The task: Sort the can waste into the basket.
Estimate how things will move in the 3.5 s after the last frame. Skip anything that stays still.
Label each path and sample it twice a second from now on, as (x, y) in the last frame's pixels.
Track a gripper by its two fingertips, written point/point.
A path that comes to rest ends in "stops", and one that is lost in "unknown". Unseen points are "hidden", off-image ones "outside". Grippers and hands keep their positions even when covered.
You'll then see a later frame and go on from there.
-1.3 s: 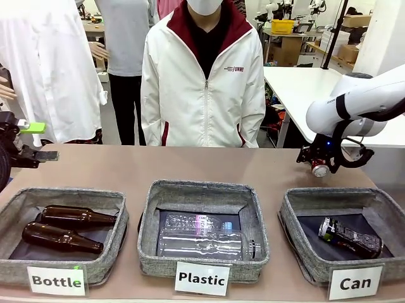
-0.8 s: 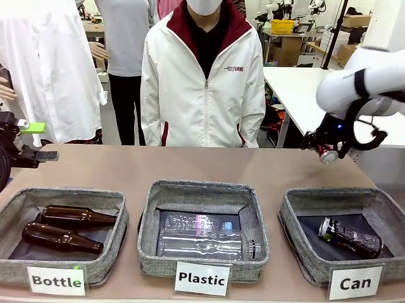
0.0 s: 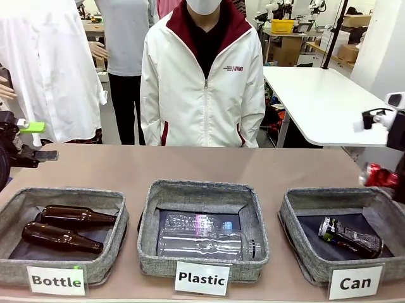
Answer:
crushed red can: (383, 177) (388, 179) (382, 191) (373, 224) (359, 237) stops
crushed black Pepsi can: (351, 238) (351, 238) (351, 238) (350, 241) (347, 251) stops
robot's right gripper: (391, 204)/(391, 204) (395, 201)/(395, 201) (387, 184)/(395, 206) (385, 187)/(392, 205) (379, 186)/(383, 203) (376, 166)/(384, 145) (362, 145)/(364, 108) (365, 152)/(367, 119)

